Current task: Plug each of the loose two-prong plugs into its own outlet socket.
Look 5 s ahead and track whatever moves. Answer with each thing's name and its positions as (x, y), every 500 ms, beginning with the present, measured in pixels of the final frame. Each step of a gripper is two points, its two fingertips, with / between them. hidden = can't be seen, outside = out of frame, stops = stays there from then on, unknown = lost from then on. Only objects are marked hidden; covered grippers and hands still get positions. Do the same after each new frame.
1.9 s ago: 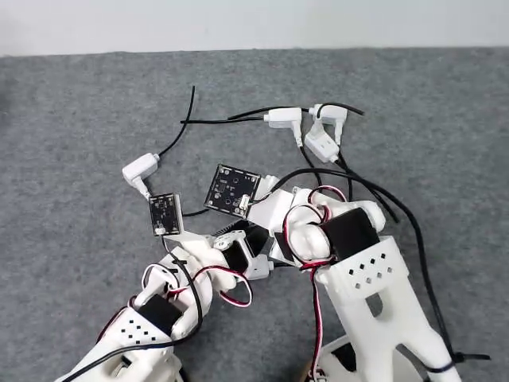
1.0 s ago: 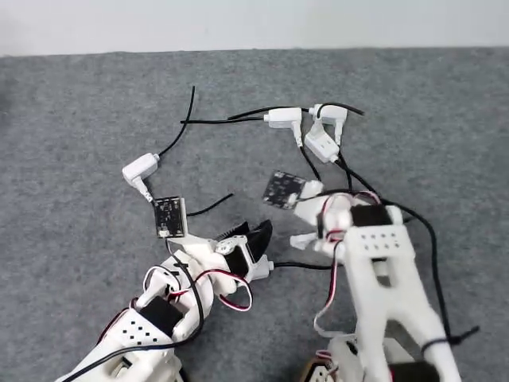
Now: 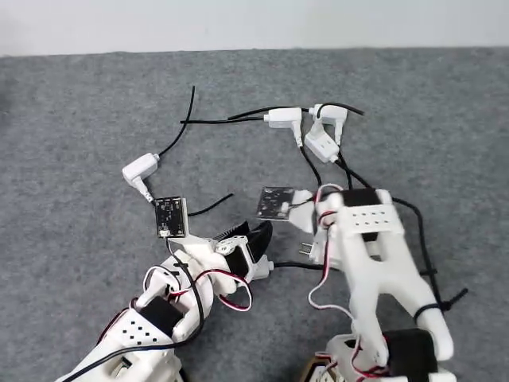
right gripper: (329, 259)/(332, 244) (327, 258)/(330, 244) (324, 258)/(327, 244) (322, 258)/(325, 244) (294, 249)/(301, 236) (288, 247)/(297, 234) (282, 239)/(291, 227) (283, 235)/(293, 223) (289, 234)/(300, 222) (295, 232)/(306, 221) (303, 227)/(314, 216)

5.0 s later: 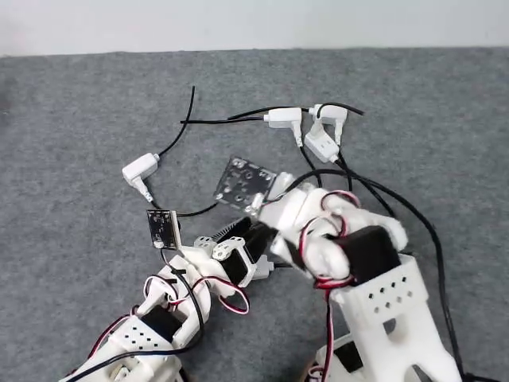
white two-prong plug with black cord: hidden hidden (257, 251) (242, 253) (238, 256) (238, 256) (239, 256) (237, 256) (232, 255) (236, 256) (245, 257)
left gripper: (249, 218)/(272, 221) (235, 210)/(255, 211) (96, 228)/(117, 213) (81, 245)/(89, 240) (89, 247)/(98, 242) stops
right gripper: (303, 227)/(314, 216) (309, 224)/(321, 213) (267, 251)/(264, 237) (253, 255)/(245, 241) (251, 258)/(242, 244) (251, 257)/(242, 244) (252, 258)/(243, 244) (250, 257)/(242, 244) (245, 256)/(237, 242) (248, 256)/(241, 242) (256, 258)/(250, 243)

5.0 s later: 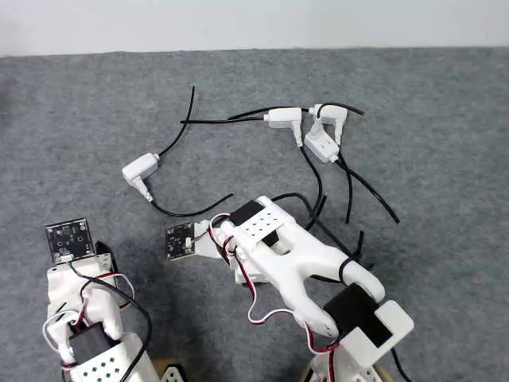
white outlet socket with black cord: (255, 270) (244, 240) hidden hidden (264, 132) stops
white two-prong plug with black cord: (246, 257) (235, 228) hidden hidden (256, 119) hidden (256, 119) stops
left gripper: (89, 247)/(98, 242) (89, 247)/(98, 242) (89, 247)/(98, 242) (89, 247)/(98, 242) (90, 246)/(99, 241) (95, 244)/(104, 239) (118, 240)/(130, 235) (128, 243)/(147, 236) (124, 250)/(154, 241) stops
right gripper: (257, 258)/(251, 244) (258, 195)/(256, 181) (282, 122)/(291, 111) (285, 111)/(311, 82) (288, 117)/(326, 76) (299, 140)/(332, 113) (342, 145)/(373, 133) (357, 175)/(383, 170) (349, 221)/(369, 218) (355, 245)/(374, 245) (333, 255)/(351, 254)

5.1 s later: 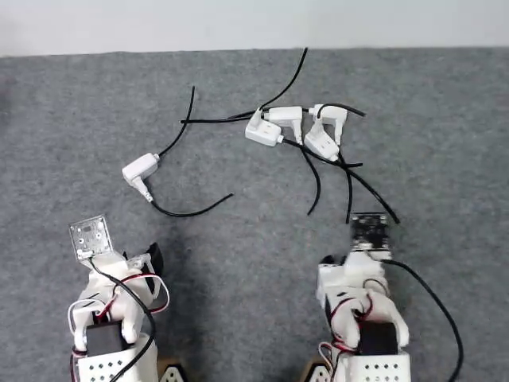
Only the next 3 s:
left gripper: (124, 251)/(155, 243) (127, 259)/(146, 255) (127, 264)/(137, 262) stops
right gripper: (329, 256)/(347, 255) (323, 264)/(338, 263) (323, 275)/(336, 274) stops

